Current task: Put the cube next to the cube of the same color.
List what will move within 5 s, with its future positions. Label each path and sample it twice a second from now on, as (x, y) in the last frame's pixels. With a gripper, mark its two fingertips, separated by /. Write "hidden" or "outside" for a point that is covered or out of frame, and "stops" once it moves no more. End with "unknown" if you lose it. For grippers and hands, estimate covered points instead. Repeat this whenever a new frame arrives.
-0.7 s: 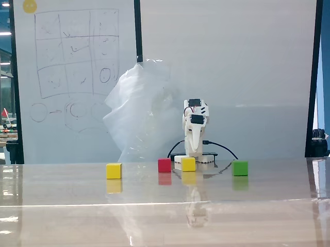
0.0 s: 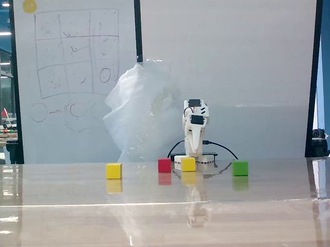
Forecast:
yellow cube: (188, 164) (188, 164) (188, 164) (188, 164) (188, 164) (188, 164) (188, 164) (189, 145) (180, 128) (154, 125) (137, 158)
white robot gripper: (195, 152)/(195, 150) (195, 152)/(195, 150) (196, 150)/(195, 148) (196, 145)/(196, 143) (196, 139)/(196, 139) (193, 153)/(193, 152) (190, 166)/(189, 165) (191, 147)/(190, 147) (181, 130)/(181, 130) (154, 127)/(156, 127) (136, 163)/(139, 161)

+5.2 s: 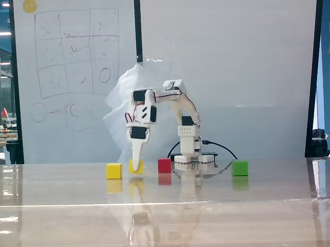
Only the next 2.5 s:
yellow cube: (136, 167) (130, 170) stops
white robot gripper: (135, 171)/(138, 169) (130, 173)/(133, 171) (133, 171)/(136, 171) (157, 118)/(161, 120) (182, 121)/(184, 121) (197, 145)/(197, 144)

